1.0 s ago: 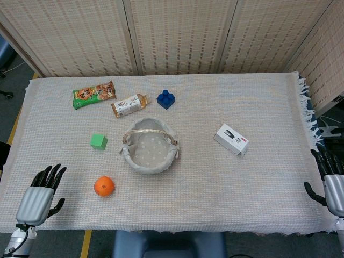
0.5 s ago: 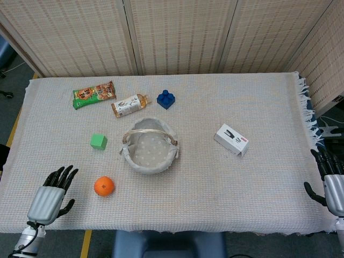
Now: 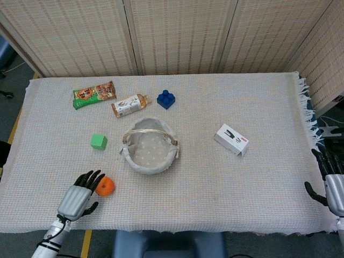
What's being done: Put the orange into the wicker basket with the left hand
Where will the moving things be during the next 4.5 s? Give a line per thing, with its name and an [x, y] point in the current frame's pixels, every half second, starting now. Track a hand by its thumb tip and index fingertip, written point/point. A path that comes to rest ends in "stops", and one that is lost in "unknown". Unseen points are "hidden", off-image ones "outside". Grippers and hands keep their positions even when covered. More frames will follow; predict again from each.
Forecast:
orange: [104, 186] [104, 186] [104, 187] [104, 186] [104, 175] [119, 159] [139, 153] [144, 150] [146, 153] [146, 150]
left robot hand: [97, 203]/[104, 174] [102, 200]/[109, 173] [107, 198]/[113, 172] [108, 195]/[112, 175] [108, 185]/[112, 164] [122, 169]/[127, 147] [143, 163]/[146, 141] [148, 160]/[150, 139] [149, 162]/[152, 134] [125, 166]/[130, 137]

